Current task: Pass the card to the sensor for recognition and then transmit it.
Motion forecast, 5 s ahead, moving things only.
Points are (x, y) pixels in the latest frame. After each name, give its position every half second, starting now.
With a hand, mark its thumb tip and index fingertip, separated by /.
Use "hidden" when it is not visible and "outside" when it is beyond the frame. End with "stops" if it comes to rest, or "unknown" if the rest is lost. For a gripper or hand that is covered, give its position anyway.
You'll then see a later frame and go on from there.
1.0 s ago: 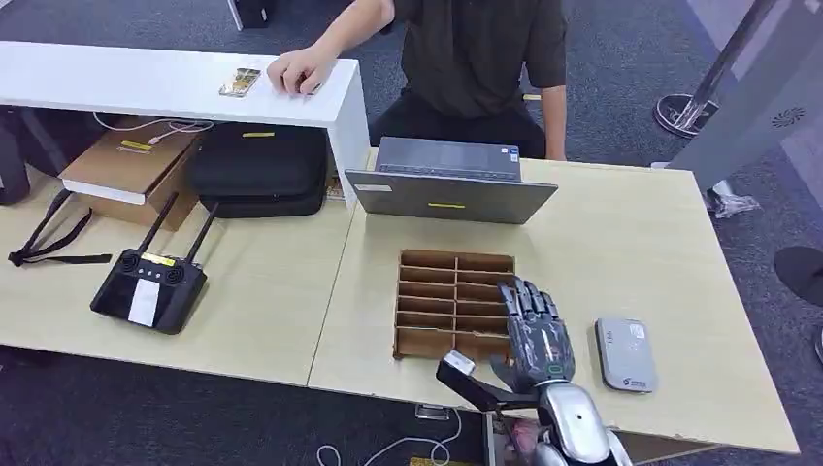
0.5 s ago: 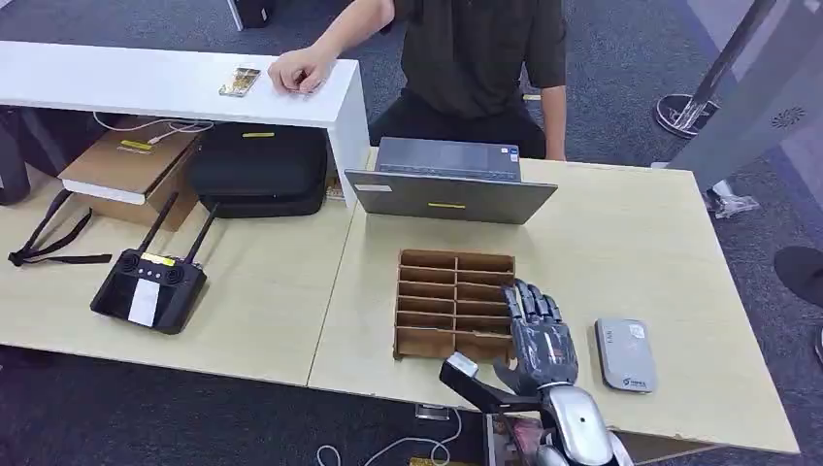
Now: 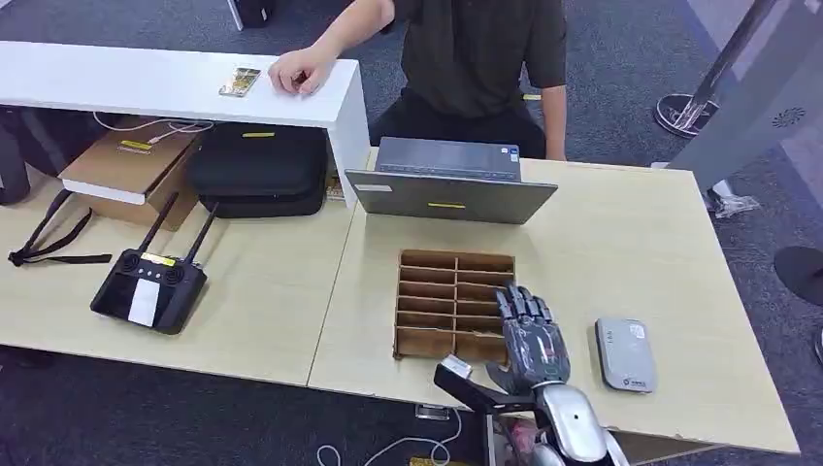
yellow printed card: hidden hidden (492, 332) (491, 330) (490, 329) (555, 315) (637, 297) (696, 292) (697, 276) (656, 221) (630, 181)
robot hand: (490, 364)/(499, 291) (493, 352)/(500, 306) (495, 340)/(500, 322) (499, 338)/(501, 319) (502, 335)/(501, 316) (579, 325)/(576, 305) (675, 313)/(669, 292) (742, 313)/(736, 291) (739, 297)/(737, 275) (697, 232)/(692, 216) (669, 188)/(665, 174)
human hand on the left: (304, 91)/(291, 91) (302, 88)/(291, 89) (301, 85)/(292, 86) (300, 75)/(293, 78) (300, 65)/(293, 70) (307, 59)/(301, 65) (317, 53)/(311, 61) (376, 53)/(369, 62) (471, 67)/(464, 81) (511, 96)/(509, 115) (561, 115)/(561, 140)

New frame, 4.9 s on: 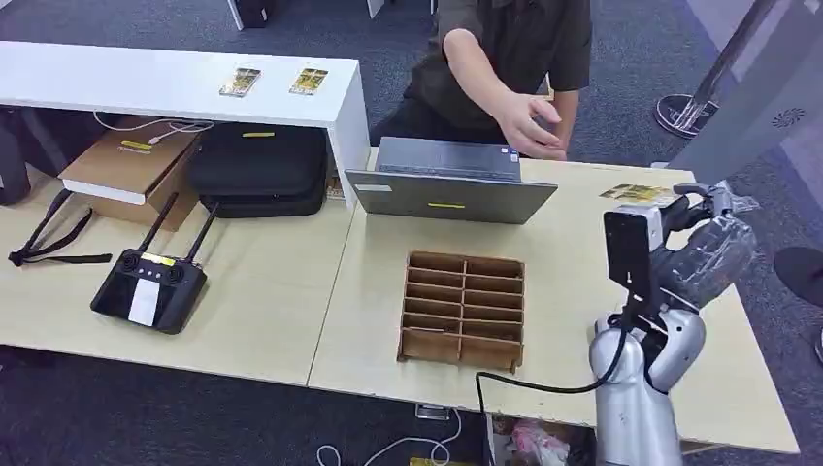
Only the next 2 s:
yellow printed card: (640, 196) (589, 122) (538, 116) (502, 87) (381, 66)
robot hand: (680, 203)/(675, 189) (626, 127)/(625, 112) (563, 121)/(559, 106) (550, 108)/(566, 82) (572, 178)/(648, 135)
human hand on the left: (558, 118)/(561, 144) (572, 102)/(563, 124) (522, 104)/(513, 121) (491, 80)/(480, 92) (382, 58)/(367, 58)

